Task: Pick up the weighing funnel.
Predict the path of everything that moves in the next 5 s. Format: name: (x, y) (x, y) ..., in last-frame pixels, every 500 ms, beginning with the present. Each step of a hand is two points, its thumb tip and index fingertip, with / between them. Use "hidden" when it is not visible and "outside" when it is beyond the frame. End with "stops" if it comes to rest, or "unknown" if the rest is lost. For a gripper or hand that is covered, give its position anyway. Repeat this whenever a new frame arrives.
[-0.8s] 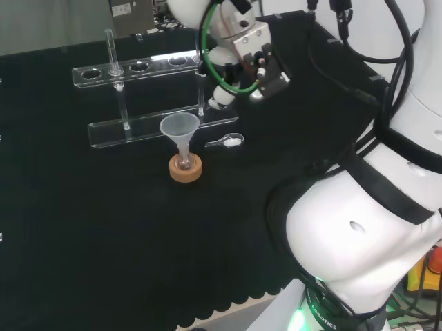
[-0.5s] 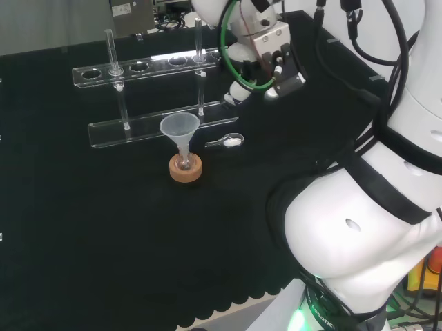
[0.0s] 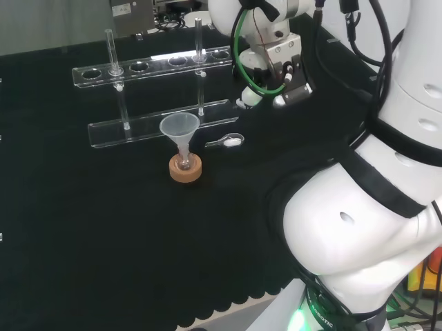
robot hand: (239, 104)/(249, 89) (238, 123)/(247, 108) (234, 131)/(242, 117) (230, 139)/(238, 125) (230, 142)/(238, 128) (231, 144)/(238, 130) (231, 147)/(238, 133) (231, 147)/(237, 134) (230, 148)/(236, 135) (231, 147)/(235, 136) (232, 143)/(235, 133)

